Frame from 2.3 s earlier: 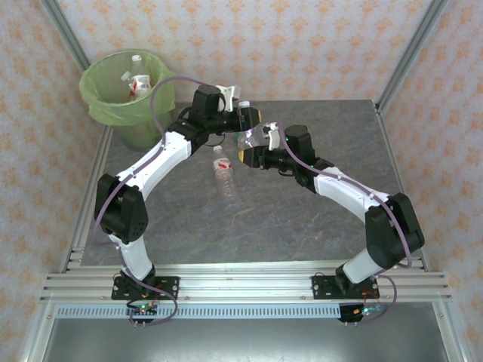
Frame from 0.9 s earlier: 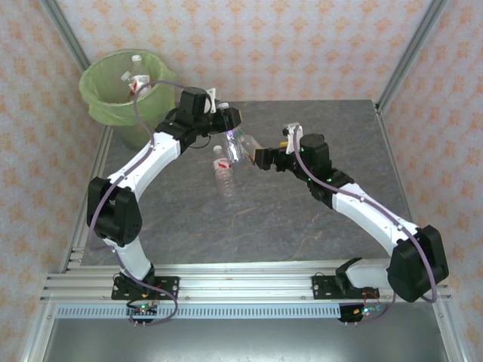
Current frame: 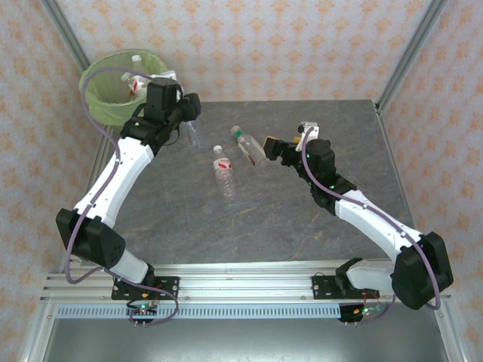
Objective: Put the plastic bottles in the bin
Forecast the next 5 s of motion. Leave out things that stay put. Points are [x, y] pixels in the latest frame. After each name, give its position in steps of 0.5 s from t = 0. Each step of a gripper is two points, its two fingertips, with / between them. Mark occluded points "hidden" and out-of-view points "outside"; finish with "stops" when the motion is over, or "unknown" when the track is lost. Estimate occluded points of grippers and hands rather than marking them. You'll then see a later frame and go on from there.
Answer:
clear bottle with white cap: [190, 124] [157, 104] [126, 80] [110, 71] hidden hidden hidden hidden [113, 102] stops
robot's left gripper: [178, 103]/[193, 99] [136, 78]/[155, 74] [89, 57]/[109, 50] [68, 38]/[88, 31] [82, 49]/[99, 44] [78, 64]/[108, 55] [85, 65]/[114, 52] [118, 84]/[147, 70] [158, 120]/[185, 107] [198, 151]/[224, 143] [212, 171]/[236, 165]
robot's right gripper: [269, 138]/[294, 139] [272, 135]/[296, 137] [273, 135]/[297, 138] [273, 138]/[297, 142] [275, 141]/[299, 144] [278, 141]/[302, 145] [280, 142]/[304, 147] [279, 142]/[303, 148] [277, 143]/[300, 150] [274, 146]/[297, 153] [274, 147]/[297, 154]

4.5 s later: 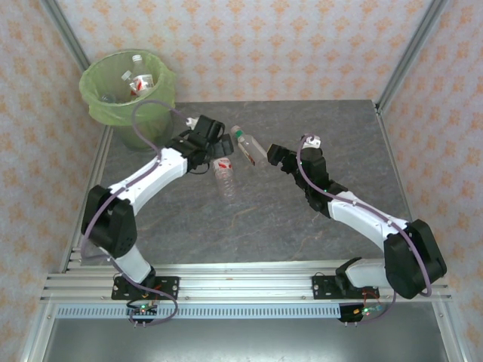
red-label water bottle: [223, 173] [223, 173] [223, 173] [224, 173] [225, 172] [224, 169] [221, 161] [211, 149] [202, 137] [192, 117] [180, 94]
robot's left gripper: [198, 151]/[224, 144] [212, 171]/[236, 165] [212, 179]/[236, 175] [215, 175]/[234, 172] [218, 172]/[234, 171] [218, 170]/[233, 170] [216, 158]/[232, 157] [204, 144]/[219, 143] [196, 135]/[211, 132] [187, 116]/[203, 113] [171, 87]/[188, 82]
robot's right gripper: [274, 146]/[297, 153] [274, 147]/[297, 154] [274, 146]/[296, 154] [274, 146]/[296, 154] [272, 147]/[294, 154] [270, 147]/[293, 154] [267, 149]/[290, 154] [266, 149]/[289, 151] [259, 152]/[282, 151] [256, 150]/[277, 148] [256, 150]/[277, 147]

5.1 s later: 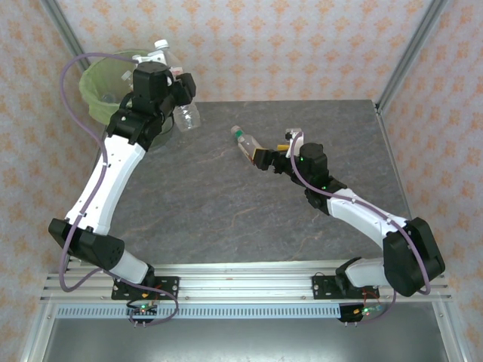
red-label water bottle: [178, 89] [150, 56] [124, 50] [111, 48] [107, 50] [126, 90] [126, 90] hidden [126, 90] stops
robot's left gripper: [169, 84]/[186, 79] [140, 53]/[157, 47] [109, 47]/[127, 39] [96, 46]/[114, 39] [90, 45]/[108, 39] [82, 57]/[110, 44] [105, 56]/[134, 41] [130, 92]/[157, 77] [143, 117]/[165, 99] [138, 127]/[161, 110] [136, 131]/[159, 114]
robot's right gripper: [256, 150]/[277, 147] [257, 151]/[278, 149] [260, 152]/[281, 149] [261, 152]/[282, 150] [264, 153]/[286, 151] [266, 155]/[288, 153] [267, 157]/[290, 157] [261, 169]/[284, 163] [255, 173]/[276, 162] [251, 168]/[269, 156] [252, 165]/[266, 157]

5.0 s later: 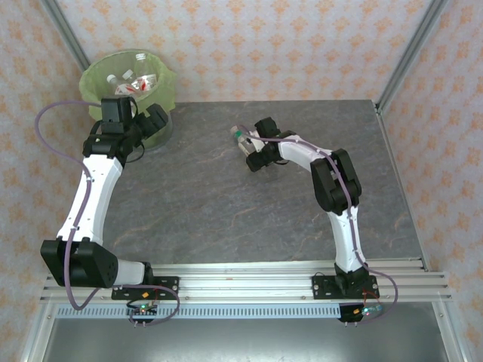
square bottle with green neck band: [250, 147] [253, 143] [256, 136] [256, 127] [242, 127] [240, 128] [235, 129] [234, 130] [232, 128] [217, 123] [176, 93]
robot's left gripper: [136, 132]/[159, 115] [141, 134]/[164, 118] [157, 132]/[177, 117] [181, 126]/[198, 112] [211, 129]/[229, 118] [224, 126]/[242, 118] [226, 126]/[245, 123] [230, 129]/[244, 127] [228, 127]/[241, 125] [212, 121]/[225, 118] [162, 84]/[179, 80]
robot's right gripper: [252, 165]/[265, 158] [255, 163]/[268, 157] [255, 160]/[268, 156] [249, 149]/[262, 148] [233, 151]/[245, 149] [229, 152]/[241, 150] [226, 155]/[238, 151] [225, 157]/[237, 153] [222, 159]/[238, 152] [225, 160]/[246, 148] [256, 143]/[284, 139]

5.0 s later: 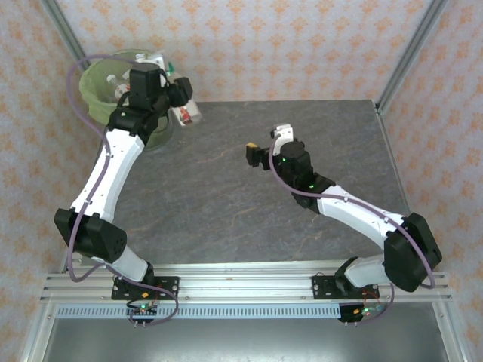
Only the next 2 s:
square bottle with green neck band: [180, 95] [121, 57] [113, 75] [113, 89] [121, 92]
robot's left gripper: [168, 88]/[185, 84] [102, 51]/[121, 44] [88, 63]/[108, 51] [91, 56]/[118, 40] [108, 156]/[136, 142]
robot's right gripper: [251, 144]/[279, 139] [280, 141]/[307, 144] [280, 141]/[307, 145] [311, 141]/[339, 148] [338, 161]/[364, 170]

